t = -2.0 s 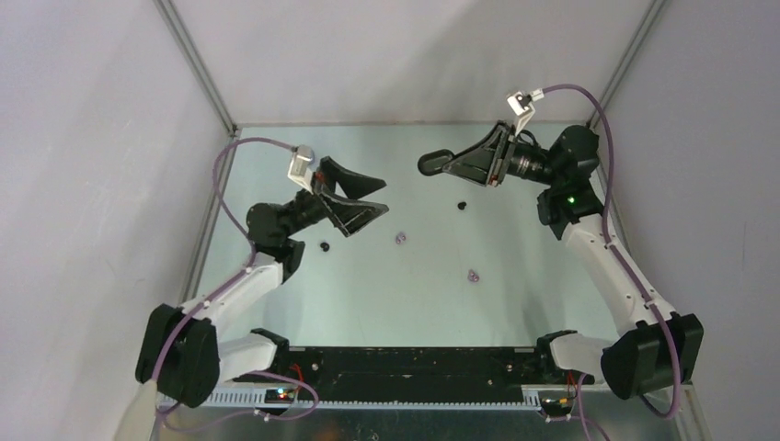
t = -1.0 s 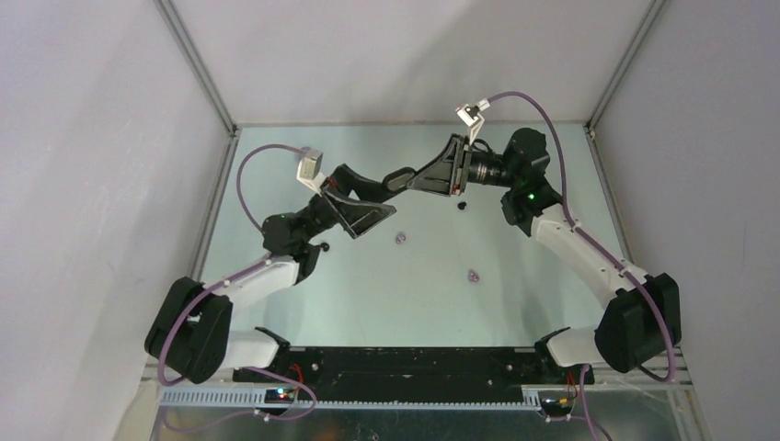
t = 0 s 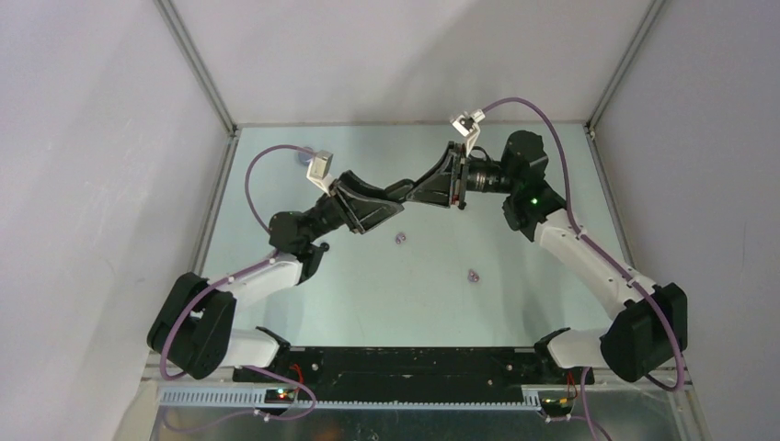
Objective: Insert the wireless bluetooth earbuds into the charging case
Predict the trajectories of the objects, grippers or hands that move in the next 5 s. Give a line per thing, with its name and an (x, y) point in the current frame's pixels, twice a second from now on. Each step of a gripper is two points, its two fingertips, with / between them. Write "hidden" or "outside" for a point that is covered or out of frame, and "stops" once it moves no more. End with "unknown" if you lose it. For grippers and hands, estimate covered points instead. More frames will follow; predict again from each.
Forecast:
black charging case: (399, 190) (400, 191) (406, 208) (409, 225) (407, 242) (406, 252) (409, 244) (418, 220) (420, 202) (411, 202) (406, 214)
robot's left gripper: (405, 197)/(402, 205) (406, 200)/(405, 203) (412, 215)/(413, 220) (406, 235)/(407, 243) (405, 252)/(404, 260) (406, 255)/(405, 263) (405, 255)/(405, 262) (405, 238)/(404, 273) (404, 210)/(409, 240) (414, 219)/(410, 244) (414, 223)/(411, 241)
robot's right gripper: (406, 194)/(407, 189) (406, 196)/(407, 191) (435, 203)/(439, 176) (424, 241)/(427, 217) (416, 256)/(416, 236) (410, 257)/(411, 241) (409, 256)/(409, 248) (413, 250)/(413, 243) (425, 203)/(427, 196) (416, 207)/(417, 202) (411, 218)/(412, 212)

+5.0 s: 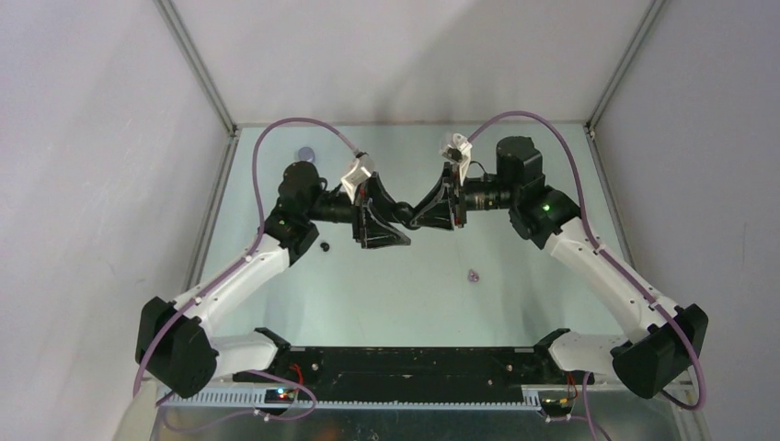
black charging case: (406, 214) (405, 220) (405, 220) (405, 222) (405, 232) (406, 237) (408, 236) (409, 235) (406, 242) (400, 253) (396, 260)
robot's left gripper: (414, 223)/(411, 241) (414, 229)/(413, 239) (414, 231)/(414, 237) (414, 231)/(414, 237) (412, 245)/(411, 252) (411, 245)/(410, 252) (411, 244)/(410, 251) (411, 246)/(410, 253) (400, 232)/(400, 239) (391, 241)/(390, 250) (395, 266)/(393, 275)
robot's right gripper: (411, 219)/(412, 212) (411, 224)/(412, 217) (411, 225)/(412, 219) (411, 225)/(412, 218) (414, 226)/(417, 203) (411, 241)/(416, 212) (411, 238)/(418, 209) (420, 233)/(427, 201) (442, 200)/(459, 172) (454, 165)/(473, 157) (471, 182)/(479, 178)

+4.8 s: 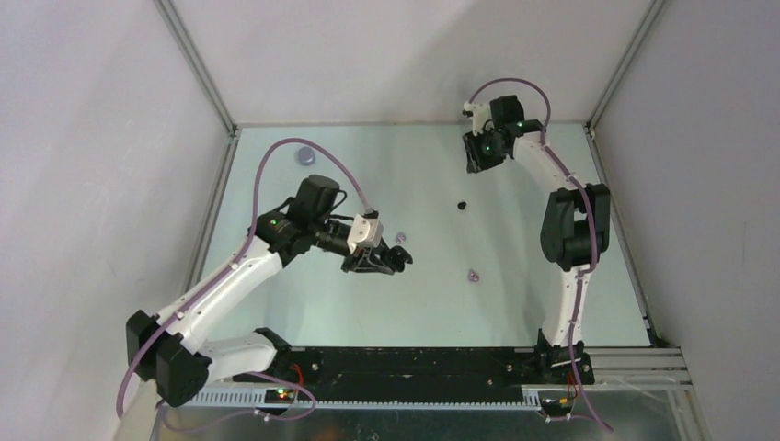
black charging case: (397, 258) (394, 260) (382, 249) (347, 227) (333, 228) (333, 228) (333, 230) (334, 228) (344, 214) (353, 200) (358, 180)
black earbud: hidden hidden hidden (324, 246) (324, 246) (324, 246) (324, 246) (330, 242) (372, 214) (414, 186) (427, 177)
robot's left gripper: (397, 263)/(395, 271) (395, 266)/(393, 275) (386, 255)/(384, 264) (342, 226)/(343, 236) (336, 228)/(338, 237) (336, 229)/(338, 239) (336, 231)/(338, 240) (337, 231)/(338, 241) (340, 232)/(341, 241) (356, 215)/(358, 222) (368, 184)/(368, 190)
robot's right gripper: (469, 170)/(477, 167) (466, 191)/(476, 187) (430, 200)/(444, 191) (355, 201)/(368, 193) (325, 237)/(339, 226) (324, 240)/(336, 230) (322, 249)/(328, 243) (331, 243)/(332, 242) (369, 197)/(369, 197) (427, 183)/(427, 183) (431, 169)/(432, 168)

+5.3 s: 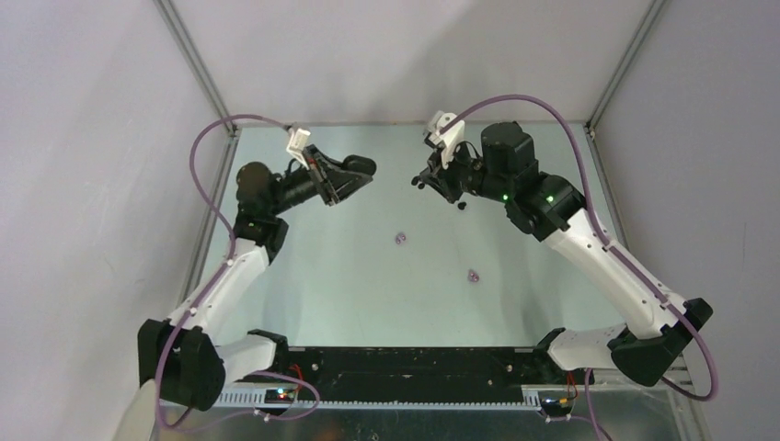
black charging case: (358, 167) (380, 201) (381, 208) (383, 213) (387, 213) (389, 211) (390, 208) stops
black earbud: (418, 183) (404, 207) (393, 223) (394, 220) (398, 216) (403, 209) stops
robot's left gripper: (368, 172)/(371, 176) (388, 207)/(390, 211) (390, 214)/(391, 219) (393, 220)/(394, 226) (393, 220)/(393, 226) (393, 223)/(394, 229) (395, 219)/(396, 224) stops
robot's right gripper: (420, 175)/(420, 175) (404, 201)/(404, 200) (392, 220)/(392, 220) (391, 216)/(391, 216) (399, 205)/(399, 205) (404, 198)/(404, 198) (404, 198)/(404, 198) (406, 195)/(406, 195) (404, 196)/(404, 196) (399, 199)/(399, 199) (397, 201)/(397, 201)

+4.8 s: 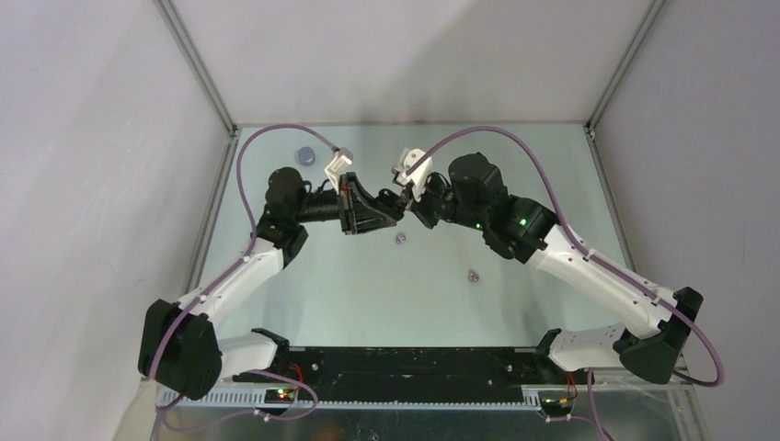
black charging case: (390, 205) (388, 204) (387, 205) (386, 206) (385, 207) (384, 209) (383, 213) (380, 228) (377, 241) stops
robot's left gripper: (396, 217)/(397, 221) (393, 215)/(394, 219) (393, 216)/(393, 220) (392, 219)/(392, 223) (391, 218)/(391, 222) (388, 221)/(388, 225) (388, 222)/(388, 227) (384, 238)/(382, 245) (380, 250)/(378, 258) stops
robot's right gripper: (398, 200)/(398, 200) (396, 202)/(396, 202) (395, 204)/(395, 204) (395, 209)/(395, 209) (394, 213)/(394, 213) (390, 217)/(391, 215) (394, 233)/(396, 216) (402, 224)/(402, 224) (389, 242)/(389, 241) (385, 251)/(385, 251) (384, 250)/(384, 250)

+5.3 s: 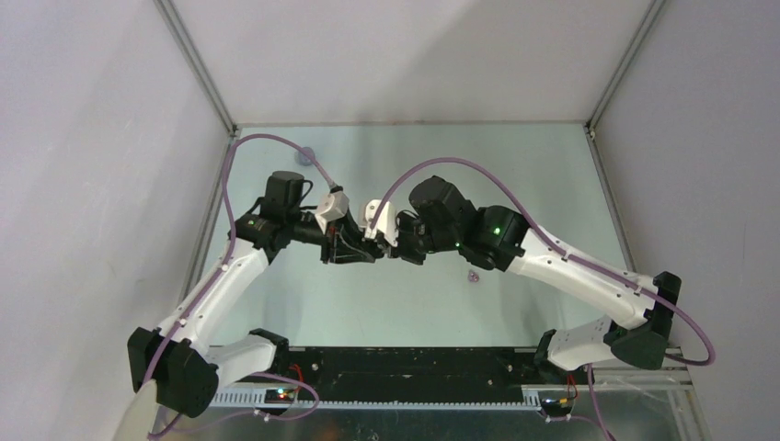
robot's right gripper: (383, 248)/(383, 248) (388, 250)/(388, 250) (408, 227)/(411, 213) (460, 184)/(464, 181) (467, 178)/(470, 175) (458, 193)/(463, 189) (448, 200)/(455, 196) (455, 205)/(464, 201) (451, 205)/(460, 201) (441, 210)/(450, 205) (444, 211)/(452, 206)

